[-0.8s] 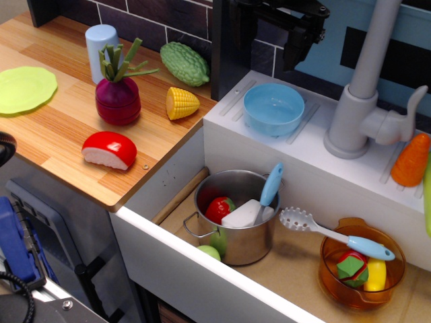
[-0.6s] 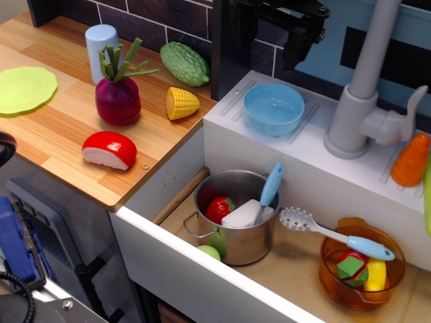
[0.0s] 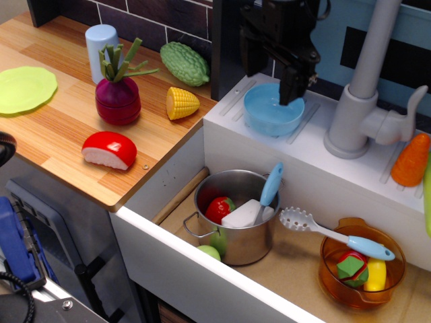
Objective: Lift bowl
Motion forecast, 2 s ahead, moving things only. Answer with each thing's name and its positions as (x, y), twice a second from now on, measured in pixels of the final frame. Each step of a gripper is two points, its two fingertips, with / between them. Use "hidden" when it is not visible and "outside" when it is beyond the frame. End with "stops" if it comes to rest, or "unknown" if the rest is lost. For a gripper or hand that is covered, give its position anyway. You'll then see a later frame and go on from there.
light blue bowl: (273, 109) (272, 107) (266, 98) (260, 89) (254, 79)
black robot gripper: (250, 75)/(284, 104) (264, 97)/(292, 126) (266, 95)/(287, 119) (267, 93)/(282, 112) (269, 91)/(277, 106)

